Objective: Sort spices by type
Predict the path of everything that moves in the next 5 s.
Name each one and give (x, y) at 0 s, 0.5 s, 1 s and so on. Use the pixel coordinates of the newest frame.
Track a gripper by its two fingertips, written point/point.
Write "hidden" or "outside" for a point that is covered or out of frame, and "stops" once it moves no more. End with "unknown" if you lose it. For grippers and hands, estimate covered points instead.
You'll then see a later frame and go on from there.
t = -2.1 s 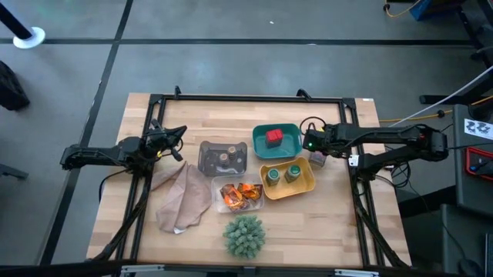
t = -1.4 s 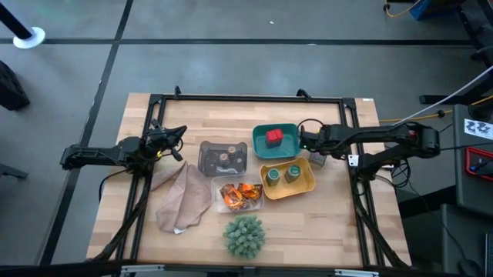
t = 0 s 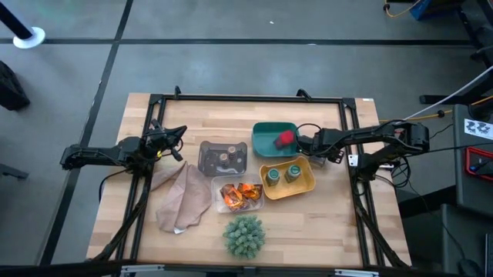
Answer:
red-lidded spice jar: (318, 156) (318, 156) (317, 155) (317, 152) (316, 146) (312, 139) (307, 133) (296, 126) (279, 121) (267, 122) (261, 127)
robot's right gripper: (310, 147)/(326, 154) (309, 147)/(325, 155) (310, 148)/(323, 154) (312, 145)/(324, 152) (315, 137)/(328, 145) (312, 130)/(324, 137) (308, 118)/(320, 124) (294, 113)/(306, 119) (274, 111)/(286, 115) (259, 115)/(272, 115) (254, 123)/(267, 119)

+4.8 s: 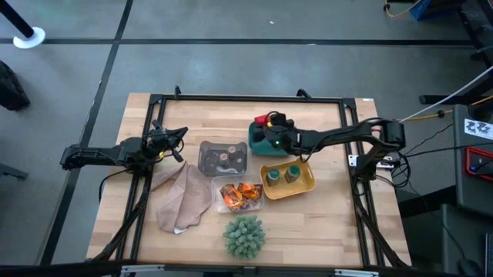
red-lidded spice jar: (262, 125) (259, 129) (259, 131) (260, 138) stops
robot's right gripper: (255, 121)/(269, 118) (253, 125)/(266, 120) (253, 127)/(266, 121) (252, 127)/(267, 119) (258, 119)/(275, 111) (277, 115)/(291, 104) (300, 127)/(309, 113) (308, 139)/(314, 126) (305, 146)/(310, 134) (305, 152)/(308, 139) (305, 149)/(308, 141)

